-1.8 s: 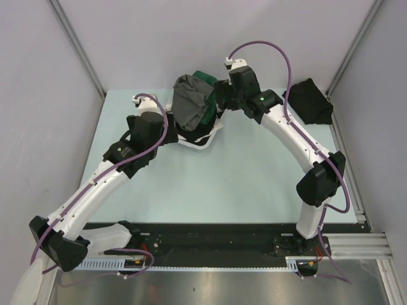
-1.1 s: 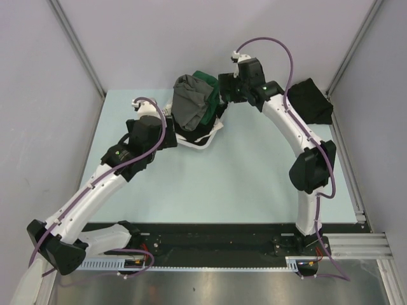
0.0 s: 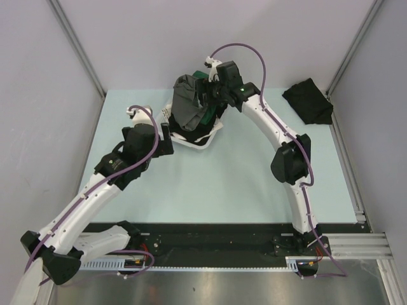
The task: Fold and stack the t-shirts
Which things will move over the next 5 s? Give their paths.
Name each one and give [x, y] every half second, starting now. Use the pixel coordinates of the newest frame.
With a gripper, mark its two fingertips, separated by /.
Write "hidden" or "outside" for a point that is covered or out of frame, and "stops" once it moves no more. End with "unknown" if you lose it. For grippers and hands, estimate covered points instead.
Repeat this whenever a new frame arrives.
gray t-shirt: [191, 100] [191, 100] [191, 100] [191, 100] [191, 100] [198, 96] [271, 138] [262, 159] [234, 156] [239, 151] [285, 144]
robot's left gripper: [144, 143]/[168, 140] [144, 144]/[168, 141] [145, 144]/[169, 142] [144, 145]/[168, 142] [143, 145]/[167, 142] [148, 145]/[172, 142] [169, 138]/[191, 138] [174, 130]/[195, 131] [168, 135]/[190, 135] stops
robot's right gripper: [193, 105]/[208, 102] [193, 108]/[203, 106] [196, 110]/[209, 107] [195, 108]/[204, 106] [199, 106]/[199, 106] [202, 85]/[202, 85] [287, 45]/[287, 45] [242, 80]/[242, 80] [247, 96]/[247, 96] [276, 95]/[276, 95] [326, 32]/[326, 32]

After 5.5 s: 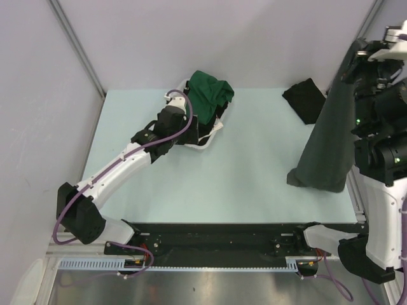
gray t-shirt: [329, 137] [278, 157] [253, 169] stops
white laundry basket with clothes: [198, 113] [198, 113] [198, 113] [198, 113] [198, 113] [198, 113] [181, 115] [142, 126] stops
robot's left gripper: [175, 133]/[196, 134] [173, 135]/[194, 136] [169, 135]/[191, 137] [169, 137]/[191, 138] [156, 141]/[179, 141] [150, 146]/[173, 146] [150, 146]/[173, 146] [149, 146]/[172, 147] [152, 149]/[174, 149] [169, 142]/[188, 146] [168, 130]/[181, 135]
robot's right gripper: [356, 39]/[356, 39] [230, 112]/[230, 112] [226, 114]/[245, 110] [231, 112]/[249, 110] [219, 120]/[232, 120] [217, 121]/[221, 121] [201, 123]/[205, 123] [168, 138]/[172, 137] [204, 117]/[211, 119] [228, 90]/[238, 90] [233, 95]/[242, 96]

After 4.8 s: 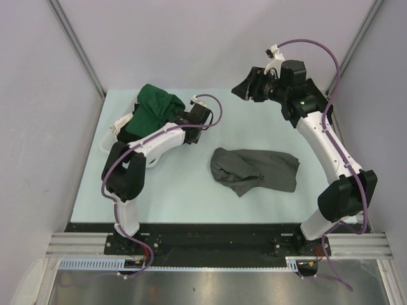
white laundry basket with clothes: [142, 127] [139, 127] [124, 130] [106, 138] [101, 146] [99, 150] stops
robot's left gripper: [174, 131]/[188, 136] [169, 133]/[170, 134] [155, 132]/[155, 132] [136, 136]/[136, 136] [131, 142]/[131, 142] [126, 145]/[129, 146] [124, 134]/[135, 135] [166, 121]/[185, 122] [223, 151]/[238, 157] [251, 160]/[265, 172] [243, 171]/[255, 183]
robot's right gripper: [232, 91]/[242, 91] [233, 96]/[242, 96] [233, 97]/[242, 98] [232, 99]/[241, 99] [231, 101]/[241, 101] [234, 105]/[245, 105] [243, 108]/[263, 107] [258, 124]/[279, 127] [277, 132]/[298, 138] [290, 127]/[312, 135] [294, 124]/[316, 134]

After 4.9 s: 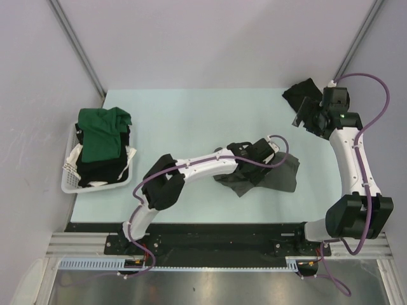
robot's left gripper: [244, 169]/[256, 181] [246, 168]/[259, 179] [247, 173]/[259, 184] [250, 170]/[262, 181] [248, 168]/[259, 178] [245, 165]/[257, 175] [249, 162]/[262, 171] [245, 158]/[258, 166] [248, 161]/[260, 168] [250, 165]/[262, 172] [249, 168]/[258, 173]
robot's right gripper: [295, 124]/[317, 133] [294, 124]/[315, 134] [291, 126]/[312, 135] [290, 127]/[311, 137] [288, 128]/[309, 137] stops

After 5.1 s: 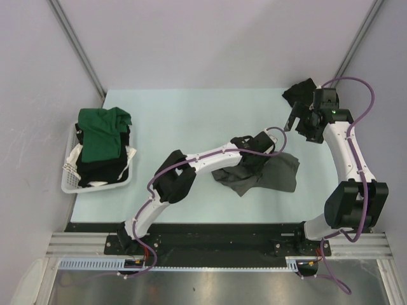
gray t-shirt: [254, 170] [254, 170] [235, 158] [210, 144] [190, 132] stops
robot's left gripper: [249, 168]/[257, 173] [251, 170]/[251, 170] [240, 141]/[240, 141] [153, 86]/[153, 86] [164, 93]/[164, 93] [183, 95]/[183, 95] [174, 101]/[174, 101] [171, 108]/[171, 108] [168, 111]/[168, 111] [169, 115]/[169, 115] [168, 116]/[168, 116]
robot's right gripper: [285, 130]/[306, 139] [284, 130]/[305, 139] [280, 130]/[301, 139] [276, 130]/[296, 138] [271, 130]/[291, 137] [239, 134]/[257, 137] [213, 144]/[229, 146] [211, 147]/[225, 147] [214, 145]/[228, 144] [218, 145]/[225, 145] [223, 143]/[223, 143]

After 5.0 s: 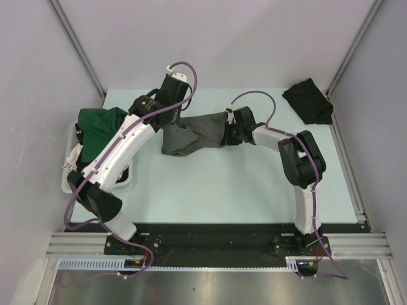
gray t-shirt: [192, 133] [216, 122] [225, 114] [210, 117] [216, 114] [218, 122] [213, 149] [222, 164] [214, 145] [216, 156] [220, 173]
robot's left gripper: [169, 116]/[169, 116] [155, 104]/[155, 104] [150, 101]/[150, 101] [136, 102]/[136, 102] [136, 100]/[136, 100] [127, 104]/[127, 104] [98, 128]/[98, 128] [119, 139]/[119, 139] [145, 126]/[145, 126] [151, 117]/[151, 117] [103, 129]/[103, 129]
robot's right gripper: [222, 144]/[222, 144] [257, 89]/[257, 89] [288, 80]/[288, 80] [296, 80]/[296, 80] [301, 74]/[301, 74] [310, 79]/[310, 79] [338, 109]/[338, 109] [333, 122]/[333, 122] [302, 107]/[302, 107] [298, 103]/[298, 103] [325, 115]/[325, 115]

